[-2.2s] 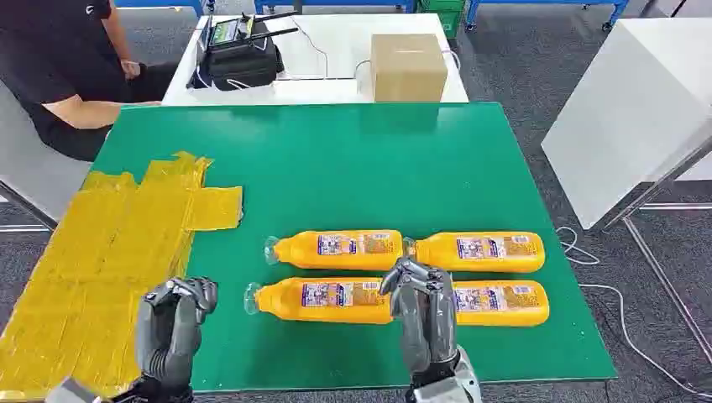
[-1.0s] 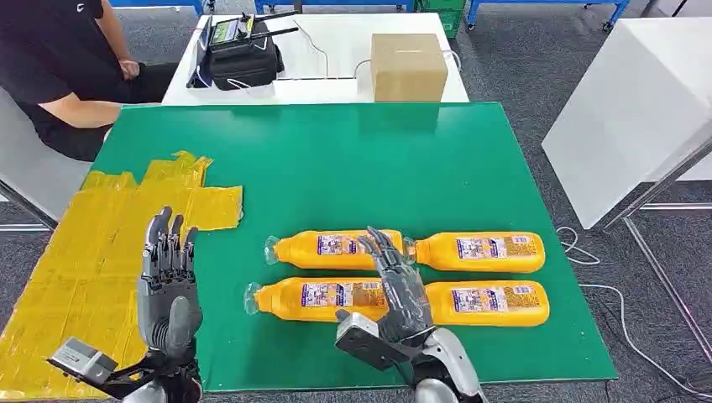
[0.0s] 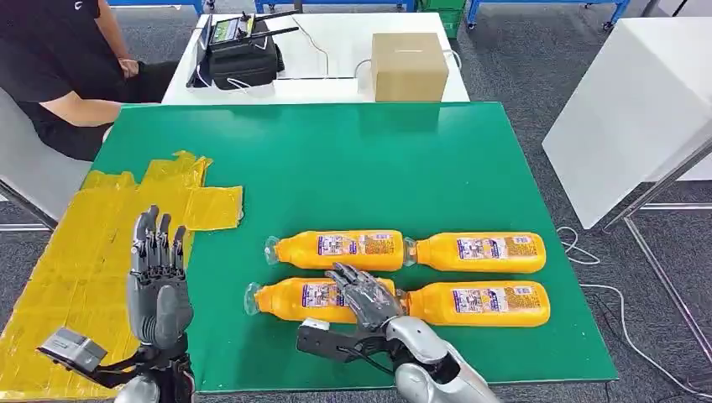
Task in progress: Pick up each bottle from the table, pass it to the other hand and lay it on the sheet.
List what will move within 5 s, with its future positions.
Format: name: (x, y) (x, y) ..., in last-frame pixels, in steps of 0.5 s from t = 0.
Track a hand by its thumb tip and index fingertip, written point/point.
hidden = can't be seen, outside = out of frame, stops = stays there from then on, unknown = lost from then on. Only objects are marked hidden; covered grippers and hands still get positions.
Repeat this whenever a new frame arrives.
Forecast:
orange detergent bottle: (323, 301) (321, 303) (310, 292) (305, 276) (303, 266) (271, 275) (223, 300) (202, 306) (198, 300) (194, 293) (183, 289)
left robot hand: (167, 287)/(142, 216) (160, 284)/(137, 215) (164, 279)/(140, 218) (185, 282)/(153, 228) (211, 297)/(179, 238) (218, 314)/(205, 243) (208, 318)/(200, 243) (204, 315)/(188, 246) (212, 302)/(178, 254) (219, 290)/(168, 261) (212, 290)/(166, 264)
right robot hand: (328, 326)/(326, 273) (339, 330)/(330, 281) (336, 322)/(328, 272) (330, 314)/(332, 259) (326, 309)/(334, 252) (307, 314)/(303, 257) (280, 330)/(257, 275) (267, 334)/(241, 278) (276, 333)/(264, 268) (285, 332)/(286, 258) (303, 325)/(308, 249)
human hand on the right: (126, 76)/(136, 76) (126, 76)/(136, 76) (126, 76)/(136, 76) (126, 76)/(136, 76) (126, 76)/(136, 76) (126, 76)/(136, 76) (126, 76)/(136, 76) (121, 73)/(132, 74) (99, 62)/(111, 68) (78, 51)/(90, 61) (71, 37)/(82, 43)

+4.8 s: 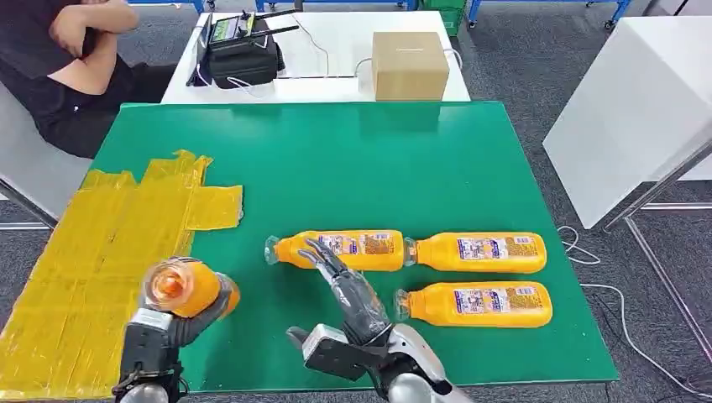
orange detergent bottle: (191, 289) (170, 289) (162, 293) (172, 291) (183, 283) (183, 286) (184, 289) (149, 217) (115, 145) (80, 73) (129, 78)
left robot hand: (224, 283)/(162, 265) (195, 300)/(171, 262) (184, 316)/(189, 264) (209, 312)/(198, 246) (214, 305)/(192, 243) (192, 306)/(173, 231) (170, 306)/(154, 219) (157, 295)/(154, 217) (144, 285)/(155, 215) (130, 274)/(156, 213) (139, 268)/(166, 211)
right robot hand: (290, 332)/(299, 252) (322, 316)/(322, 245) (339, 304)/(333, 243) (332, 303)/(330, 241) (336, 298)/(338, 236) (351, 290)/(363, 230) (367, 283)/(387, 224) (363, 276)/(382, 222) (360, 269)/(377, 219) (356, 263)/(372, 217) (356, 264)/(363, 223)
human hand on the left: outside outside outside outside outside outside (102, 81)/(111, 92) (106, 88)/(117, 102) (110, 95)/(123, 111) (113, 102)/(129, 120) (144, 73)/(161, 76)
human hand on the right: (65, 45)/(78, 57) (80, 25)/(88, 21) (89, 13)/(93, 0) (86, 14)/(90, 0) (95, 26)/(100, 14) (119, 53)/(129, 51) (144, 79)/(157, 87) (145, 79)/(158, 87) (146, 80)/(159, 88) (147, 80)/(160, 88) outside

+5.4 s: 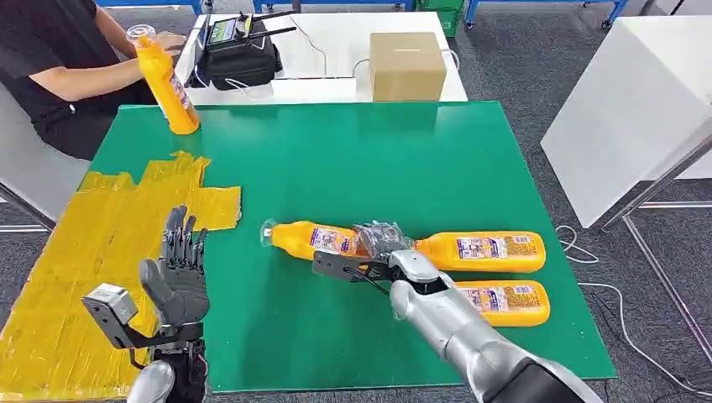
orange detergent bottle: (330, 243) (314, 208) (279, 208) (230, 244) (195, 284) (180, 301) (181, 303) (162, 291) (129, 301) (167, 313) (177, 315)
left robot hand: (147, 263)/(175, 210) (154, 265)/(180, 216) (174, 292)/(185, 237) (197, 288)/(172, 247) (185, 294)/(159, 243) (179, 298)/(157, 258) (184, 297)/(161, 267) (177, 303)/(151, 256) (165, 325)/(166, 264) (204, 337)/(204, 279) (220, 343)/(205, 279)
right robot hand: (356, 265)/(356, 228) (343, 244)/(350, 198) (315, 257)/(324, 195) (283, 286)/(278, 224) (261, 321)/(243, 260) (250, 336)/(229, 275) (248, 344)/(230, 277) (289, 336)/(291, 264) (354, 323)/(368, 247) (367, 322)/(374, 245) (369, 323)/(376, 246)
human hand on the left: (169, 49)/(186, 40) (176, 42)/(189, 32) (169, 45)/(180, 38) (131, 101)/(146, 104) outside outside outside (142, 2)/(157, 1) (133, 2)/(154, 3) (93, 5)/(120, 7) (74, 7)/(106, 7)
human hand on the right: outside outside outside (160, 45)/(171, 47) (189, 29)/(208, 22) (198, 25)/(220, 14) (201, 22)/(224, 13) outside outside outside (236, 9)/(255, 11)

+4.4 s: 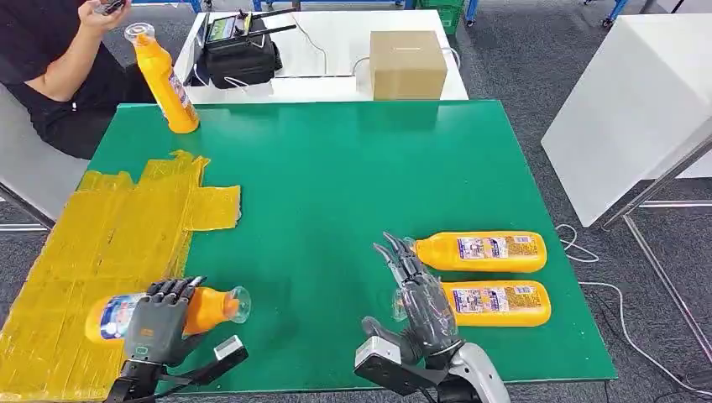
orange detergent bottle: (165, 313) (177, 315) (178, 315) (176, 320) stops
orange detergent bottle: (476, 304) (476, 304) (476, 304) (476, 304) (476, 304) (476, 304) (476, 304) (471, 303) (461, 305) (458, 309) (449, 298)
left robot hand: (200, 335)/(204, 279) (219, 345)/(206, 279) (221, 336)/(200, 277) (167, 331)/(164, 267) (127, 328)/(147, 261) (113, 325)/(144, 258) (108, 326)/(143, 255) (105, 328)/(142, 254) (100, 325)/(139, 254) (96, 324)/(135, 254) (102, 325)/(133, 256)
right robot hand: (366, 322)/(374, 245) (369, 322)/(376, 245) (366, 327)/(376, 248) (433, 348)/(455, 274) (482, 354)/(510, 285) (499, 343)/(526, 283) (493, 331)/(516, 276) (480, 324)/(496, 271) (472, 326)/(481, 277) (472, 334)/(479, 289) (462, 328)/(471, 277)
human hand on the left: (98, 4)/(122, 7) (76, 9)/(109, 9) (69, 1)/(93, 0) outside outside outside outside outside outside outside outside
human hand on the right: outside (241, 9)/(259, 12) (216, 9)/(238, 6) (135, 26)/(135, 14) outside outside outside outside outside outside outside

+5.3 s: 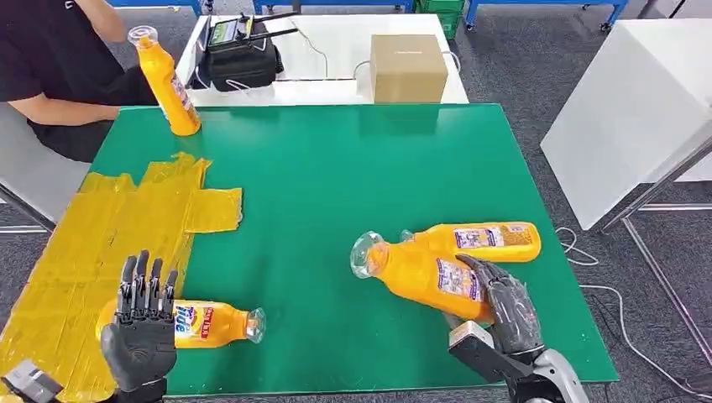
orange detergent bottle: (176, 322) (176, 322) (176, 322) (146, 276) (71, 161) (113, 87) (134, 84) stops
orange detergent bottle: (434, 278) (383, 265) (333, 251) (298, 241) (288, 238) (260, 249) (235, 276) (222, 290) (212, 298) (212, 299) (200, 296)
left robot hand: (110, 328)/(130, 257) (153, 318)/(153, 244) (197, 307)/(176, 231) (227, 302)/(193, 226) (239, 305)/(200, 233) (235, 300)/(190, 232) (222, 297)/(184, 220) (217, 305)/(182, 229) (213, 317)/(180, 250) (214, 314)/(176, 265) (213, 304)/(174, 262)
right robot hand: (447, 315)/(457, 256) (402, 303)/(409, 242) (357, 290)/(361, 228) (327, 281)/(328, 219) (321, 277)/(320, 217) (300, 281)/(290, 231) (281, 301)/(269, 250) (272, 314)/(256, 262) (266, 323)/(247, 269) (265, 329)/(242, 271) (283, 335)/(262, 263)
human hand on the left: outside outside outside (111, 206)/(108, 226) (76, 155)/(94, 183) (122, 106)/(140, 129) (118, 81)/(133, 99) (96, 49)/(109, 60) outside outside outside

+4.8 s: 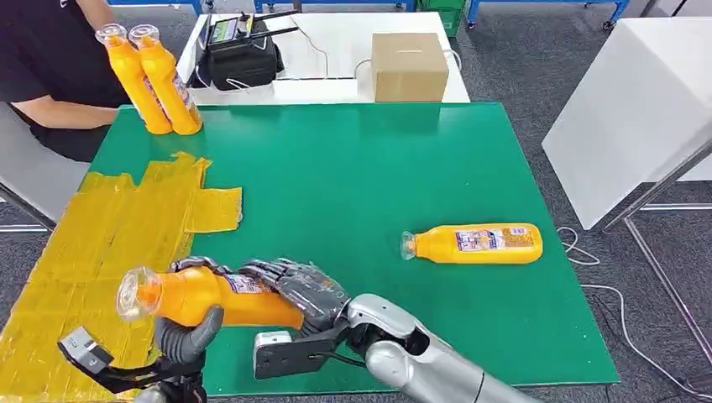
orange detergent bottle: (214, 298) (179, 292) (149, 285) (165, 292) (181, 292) (180, 291) (185, 293) (190, 296) (188, 325) (183, 331) (182, 335)
left robot hand: (217, 310)/(178, 264) (207, 296)/(168, 259) (192, 296)/(172, 252) (204, 314)/(211, 265) (214, 317)/(229, 268) (243, 314)/(230, 254) (238, 311)/(226, 252) (233, 308)/(221, 250) (171, 302)/(162, 232) (113, 303)/(128, 232) (74, 319)/(103, 236)
right robot hand: (265, 337)/(236, 271) (311, 333)/(301, 252) (338, 327)/(330, 244) (339, 321)/(328, 240) (335, 318)/(322, 238) (330, 315)/(318, 236) (334, 320)/(323, 242) (339, 325)/(328, 247) (358, 331)/(352, 254) (375, 331)/(379, 253) (425, 335)/(451, 259)
human hand on the left: outside outside outside outside outside (131, 101)/(142, 107) (112, 97)/(122, 103) (93, 93)/(101, 100) (86, 92)/(93, 99) (85, 103)/(91, 109) (120, 204)/(109, 222)

